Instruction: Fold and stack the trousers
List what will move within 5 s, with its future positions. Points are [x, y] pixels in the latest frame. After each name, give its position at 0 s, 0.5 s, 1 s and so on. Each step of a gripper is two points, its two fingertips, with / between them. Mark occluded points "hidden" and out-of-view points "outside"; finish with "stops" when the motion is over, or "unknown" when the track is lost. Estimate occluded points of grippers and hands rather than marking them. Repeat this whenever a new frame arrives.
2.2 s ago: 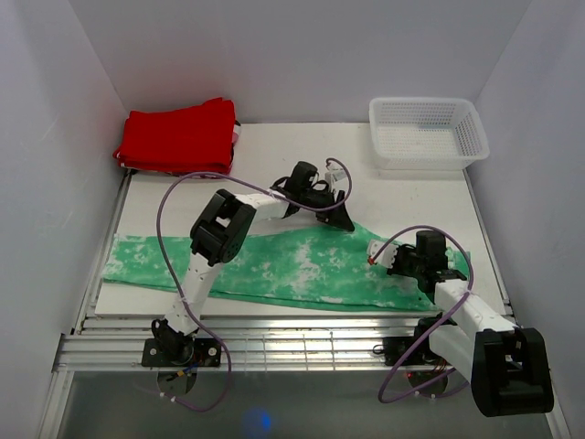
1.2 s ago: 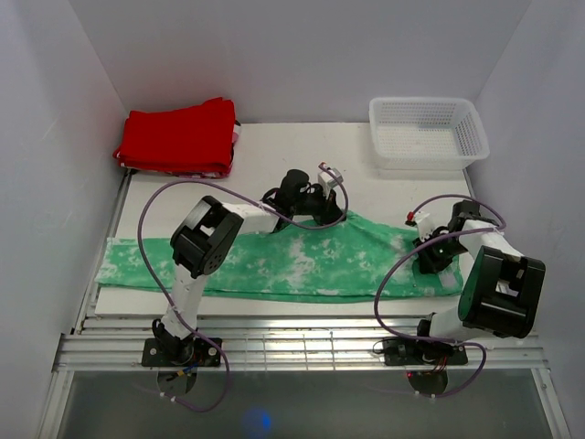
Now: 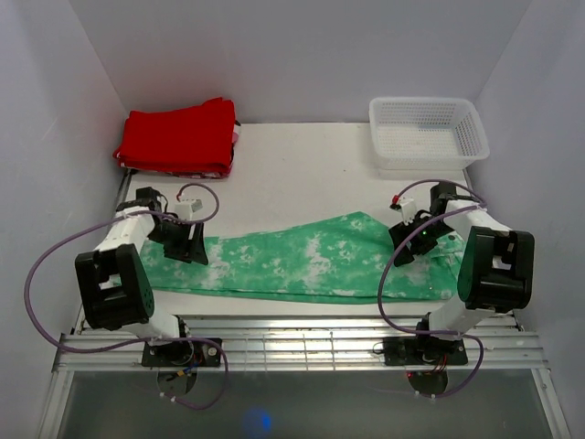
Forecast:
green tie-dye trousers: [294, 262] [308, 251] [316, 248] [320, 248] [320, 247] [313, 245] [316, 244] [325, 247] [331, 249] stops
robot's left gripper: [191, 260]/[207, 262] [186, 235]/[203, 231] [117, 227]/[141, 218] [142, 251]/[160, 245] [151, 244]/[151, 244] [127, 212]/[127, 212] [210, 211]/[210, 211] [256, 225]/[256, 225] [277, 240]/[277, 240] [267, 225]/[289, 231] [265, 231]/[274, 234]
robot's right gripper: [396, 264]/[411, 254] [408, 256]/[428, 249] [420, 239]/[443, 229] [429, 231]/[454, 219] [431, 234]/[456, 221] [428, 246]/[451, 234] [432, 261]/[455, 254] [439, 261]/[463, 256] [440, 262]/[464, 257] [439, 262]/[462, 258] [421, 244]/[436, 241]

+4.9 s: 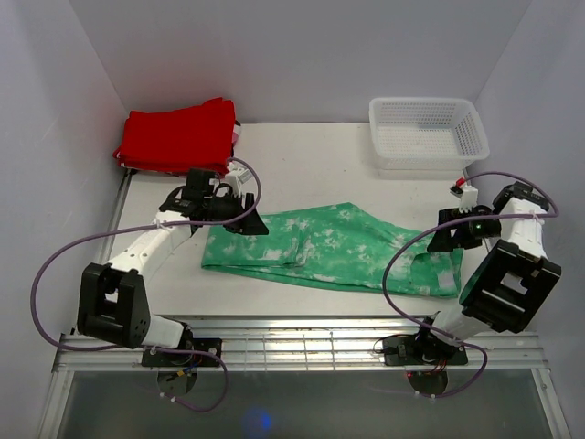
robot's left gripper: [259, 228]/[269, 231] [286, 247]/[292, 250] [292, 248]/[300, 252] [295, 252]/[295, 252] [299, 252]/[299, 252] [303, 259]/[303, 259] [310, 257]/[310, 257] [290, 242]/[304, 249] [176, 241]/[190, 238] [206, 257]/[210, 250] [219, 251]/[221, 245]
robot's right gripper: [427, 249]/[445, 246] [347, 217]/[356, 213] [324, 221]/[329, 220] [309, 233]/[316, 231] [310, 229]/[311, 229] [311, 226]/[312, 226] [315, 233]/[316, 232] [326, 211]/[336, 206] [410, 206]/[431, 201] [454, 247]/[475, 247] [454, 257]/[474, 257]

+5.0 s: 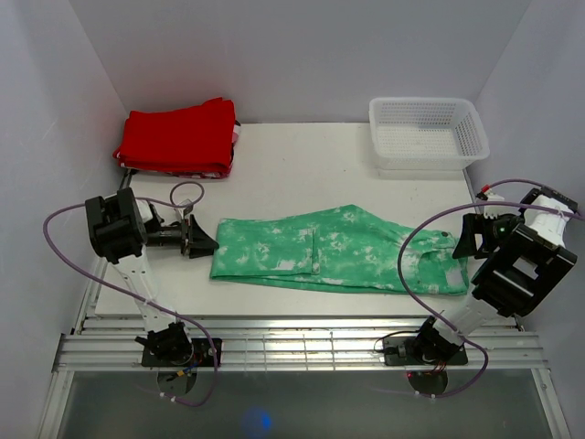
green tie-dye trousers: [338, 252] [328, 246] [308, 237] [295, 231] [306, 233] [316, 237] [323, 238] [325, 237] stops
robot's left gripper: [218, 251]/[219, 245] [207, 244]/[207, 244] [176, 194]/[176, 194] [235, 191]/[235, 191] [298, 208]/[298, 208] [346, 229]/[346, 229] [369, 240]/[369, 240] [379, 249]/[379, 249] [386, 250]/[386, 250] [384, 253]/[396, 252] [331, 208]/[353, 205]
robot's right gripper: [454, 257]/[474, 257] [453, 260]/[472, 260] [427, 245]/[441, 250] [385, 244]/[395, 250] [382, 249]/[382, 249] [379, 249]/[379, 249] [378, 250]/[378, 250] [377, 252]/[377, 252] [376, 253]/[376, 253] [378, 253]/[379, 253] [415, 224]/[429, 224]

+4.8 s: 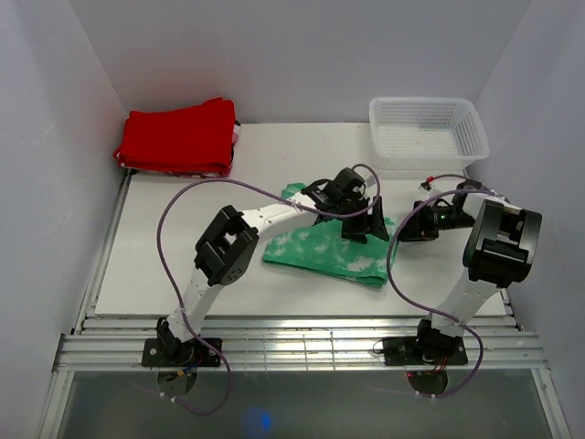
green tie-dye trousers: [329, 237] [329, 237] [329, 237] [329, 237] [329, 237] [330, 225] stops
robot's left gripper: [367, 240]/[387, 238] [297, 187]/[311, 187] [304, 214]/[310, 206] [295, 203]/[299, 199] [284, 248]/[289, 242] [284, 255]/[289, 247] [291, 212]/[295, 208] [296, 201]/[301, 194] [269, 175]/[278, 166] [189, 179]/[209, 169] [213, 230]/[227, 213]
robot's right gripper: [396, 239]/[400, 240] [383, 216]/[396, 211] [358, 252]/[365, 261] [362, 244]/[371, 248] [354, 262]/[362, 267] [356, 244]/[367, 251] [369, 239]/[375, 240] [374, 246]/[376, 254] [375, 228]/[382, 226] [300, 247]/[304, 230] [297, 247]/[297, 243]

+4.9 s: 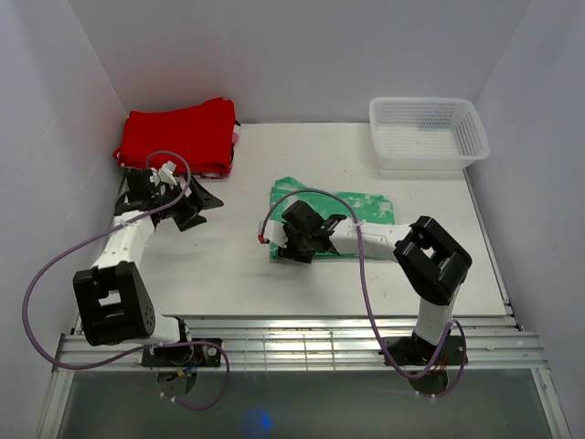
green tie-dye trousers: [330, 223] [329, 221] [326, 222] [324, 221] [320, 204] [293, 159] [263, 124] [259, 115] [252, 104] [203, 104] [185, 119]
robot's left gripper: [207, 218]/[222, 203] [241, 242]/[254, 227] [267, 239]/[280, 222] [285, 229]/[289, 221] [288, 201]/[289, 200] [262, 149]/[263, 149] [241, 107]/[242, 107] [236, 98]/[237, 98] [224, 80]/[225, 81] [163, 96]/[164, 96] [144, 136]/[146, 135]
robot's right gripper: [297, 256]/[299, 241] [295, 243]/[295, 242] [291, 235]/[291, 235] [284, 234]/[284, 233] [297, 218]/[314, 204] [334, 214]/[353, 199] [335, 213]/[354, 198] [335, 213]/[354, 198] [335, 214]/[354, 199] [336, 217]/[354, 202] [336, 222]/[354, 207]

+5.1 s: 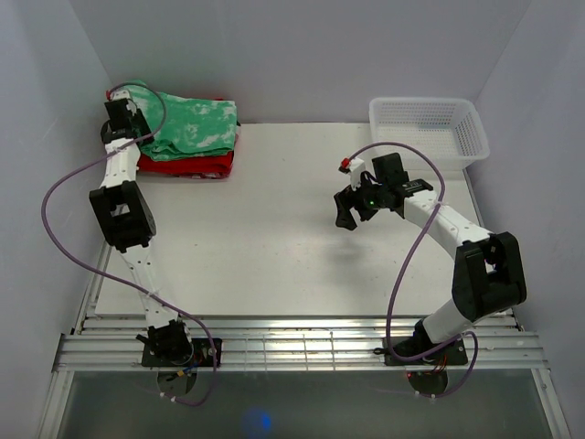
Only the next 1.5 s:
robot's left gripper: [136, 141]/[148, 137] [92, 145]/[120, 140] [139, 204]/[162, 205] [175, 220]/[198, 225]
robot's right gripper: [337, 223]/[354, 208] [340, 219]/[358, 203] [379, 226]/[402, 214] [391, 245]/[415, 236]

